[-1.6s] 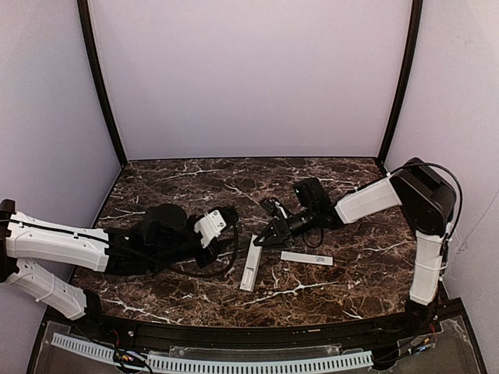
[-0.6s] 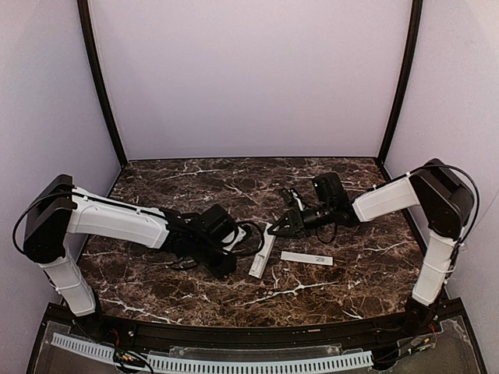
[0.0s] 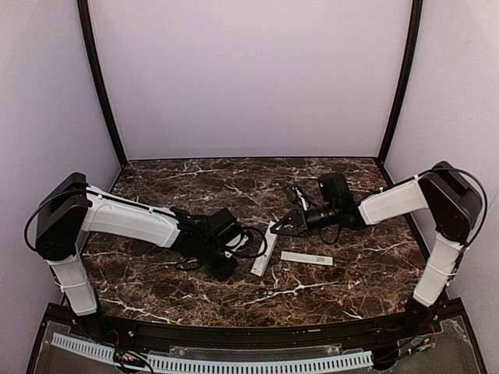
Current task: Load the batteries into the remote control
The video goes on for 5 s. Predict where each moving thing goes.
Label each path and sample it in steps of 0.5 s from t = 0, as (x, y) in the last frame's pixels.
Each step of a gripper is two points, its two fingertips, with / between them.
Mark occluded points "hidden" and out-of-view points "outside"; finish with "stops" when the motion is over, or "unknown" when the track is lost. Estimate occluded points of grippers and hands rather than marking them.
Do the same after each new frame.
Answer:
white remote control: (265, 249) (263, 248) (260, 247) (260, 247) (260, 247) (261, 247) (261, 246) (257, 255) (253, 263) (251, 265) (251, 267)
left gripper: (226, 277)/(232, 273) (240, 268)/(244, 264) (254, 260)/(256, 255) (255, 260)/(256, 256) (254, 262)/(255, 257) (252, 263)/(253, 258) (249, 264)/(251, 259) (247, 269)/(248, 265) (245, 275)/(245, 270) (247, 278)/(247, 273) (246, 280)/(247, 275)
right gripper: (271, 228)/(274, 233) (269, 228)/(272, 233) (267, 228)/(271, 232) (267, 228)/(271, 232) (267, 228)/(271, 232) (268, 227)/(271, 232) (268, 227)/(271, 231) (263, 235)/(266, 239) (258, 243)/(261, 247) (254, 245)/(258, 249) (253, 246)/(257, 250)

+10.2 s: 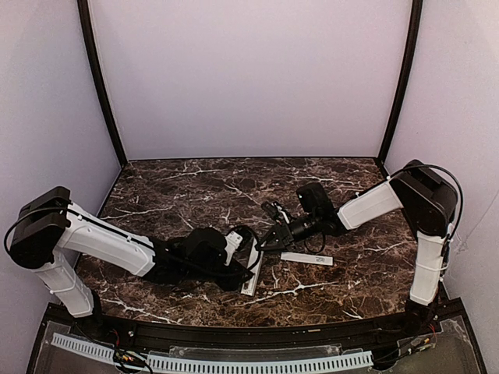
white remote control: (253, 266) (253, 267) (252, 268) (251, 270) (251, 272) (251, 273) (252, 274) (253, 273) (255, 271) (257, 268) (277, 223)
small battery: (247, 282) (248, 281) (247, 282) (247, 285) (247, 287) (247, 288) (248, 289) (249, 288) (251, 285) (252, 282) (270, 236)
left gripper: (251, 277)/(252, 273) (250, 285)/(250, 281) (244, 282)/(245, 278) (244, 284)/(245, 279) (246, 286)/(247, 282) (246, 288)/(247, 283) (247, 288)/(248, 284) (245, 284)/(246, 279) (241, 274)/(242, 270) (237, 263)/(238, 258) (239, 221)/(241, 216)
right gripper: (255, 246)/(258, 250) (255, 246)/(258, 251) (254, 247)/(257, 251) (252, 249)/(256, 253) (251, 251)/(255, 255) (251, 252)/(254, 256) (251, 252)/(255, 256) (253, 251)/(256, 255) (255, 249)/(258, 253) (258, 246)/(261, 250) (286, 202)/(289, 208)

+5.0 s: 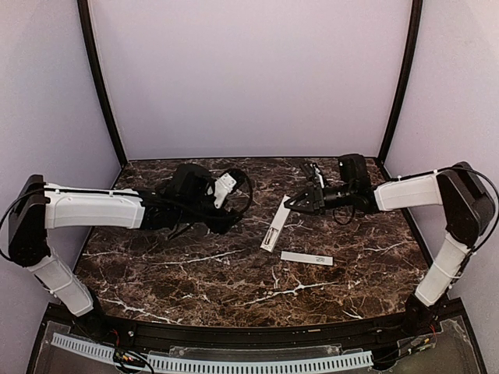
white remote control: (276, 224) (301, 216) (319, 211) stops
small battery: (268, 236) (292, 227) (310, 221) stops
small battery: hidden hidden hidden hidden hidden (232, 240) (220, 245) (203, 252) hidden hidden hidden
left gripper: (238, 221)/(239, 216) (261, 222)/(264, 217) (284, 214)/(287, 210) (278, 217)/(283, 212) (264, 225)/(270, 220) (247, 224)/(253, 218) (218, 238)/(226, 233) (187, 261)/(196, 259) (185, 265)/(192, 263) (186, 262)/(193, 261) (192, 260)/(199, 259)
right gripper: (285, 203)/(288, 208) (310, 198)/(314, 203) (330, 194)/(333, 199) stops

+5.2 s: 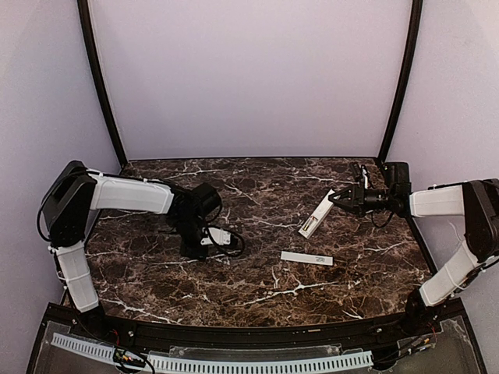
white remote control: (317, 213) (311, 217) (302, 223) (290, 227) (283, 230) (285, 230) (285, 231) (285, 231) (292, 223) (296, 221) (299, 221)
small battery: (308, 224) (302, 228) (293, 234) (282, 239) (276, 242) (278, 242) (278, 244) (278, 244) (283, 235) (288, 232) (290, 233)
left gripper: (194, 259)/(201, 259) (195, 257)/(202, 256) (198, 253)/(205, 252) (213, 246)/(218, 243) (222, 255)/(227, 252) (206, 271)/(213, 271) (208, 275)/(215, 275) (204, 246)/(219, 240) (208, 222)/(211, 215) (216, 256)/(226, 250) (200, 277)/(222, 267)
right gripper: (328, 196)/(331, 202) (322, 199)/(325, 205) (312, 204)/(315, 210) (299, 208)/(302, 213) (291, 210)/(294, 215) (293, 210)/(296, 215) (292, 212)/(296, 217) (293, 212)/(296, 217) (300, 204)/(303, 209) (306, 201)/(309, 206) (307, 202)/(310, 207)

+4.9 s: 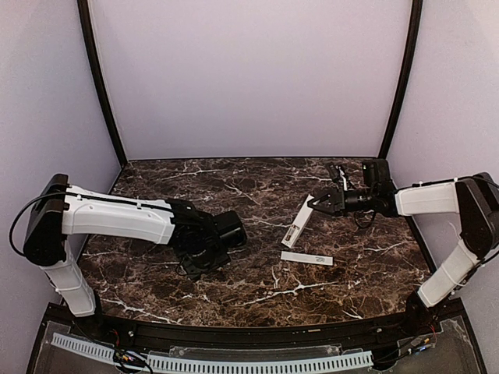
white remote control: (299, 221) (299, 221) (299, 221) (299, 221) (286, 236) (267, 257) (258, 262) (252, 263) stops
small battery: (290, 233) (291, 232) (291, 232) (291, 232) (278, 248) (259, 269) hidden hidden hidden hidden hidden
left gripper: (200, 277)/(223, 266) (202, 277)/(220, 267) (204, 275)/(217, 268) (207, 271)/(215, 269) (224, 267)/(230, 265) (244, 268)/(248, 266) (245, 273)/(249, 271) (240, 280)/(244, 277) stops
right gripper: (307, 203)/(310, 207) (308, 202)/(311, 207) (308, 202)/(311, 206) (308, 202)/(311, 206) (294, 217)/(297, 222) (274, 237)/(277, 241) (265, 242)/(268, 247) (259, 242)/(262, 247) stops

